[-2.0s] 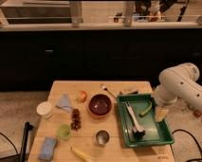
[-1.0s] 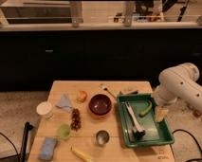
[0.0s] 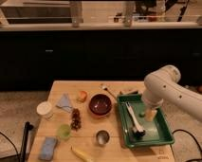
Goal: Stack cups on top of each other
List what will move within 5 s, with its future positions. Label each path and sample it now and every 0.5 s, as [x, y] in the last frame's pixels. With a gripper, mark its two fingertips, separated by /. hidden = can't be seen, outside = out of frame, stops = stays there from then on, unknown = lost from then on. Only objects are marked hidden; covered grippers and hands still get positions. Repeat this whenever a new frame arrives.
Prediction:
robot's right gripper: [147, 116]/[142, 99] [145, 120]/[139, 99] [142, 121]/[136, 99] [139, 121]/[131, 99] [139, 121]/[129, 99] [138, 121]/[128, 99] [138, 119]/[126, 98] [138, 118]/[125, 98] [138, 116]/[124, 97] [138, 115]/[123, 96] [138, 113]/[122, 95]

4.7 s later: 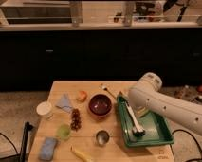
robot's right gripper: [138, 114]/[123, 96] [135, 115]/[119, 97] [129, 118]/[110, 103] [125, 120]/[105, 107] [121, 122]/[100, 110] [118, 125]/[96, 115] [117, 130]/[94, 124] [116, 132]/[93, 129] [115, 133]/[91, 130] [112, 134]/[89, 131] [113, 136]/[90, 133]

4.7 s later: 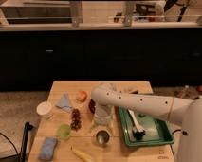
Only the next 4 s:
robot's right gripper: [112, 135]/[89, 132] [113, 136]/[92, 133] [107, 136]/[99, 135] [104, 135]/[102, 135] [104, 134]/[103, 134] [107, 135]/[100, 133] [114, 135]/[93, 131] stops

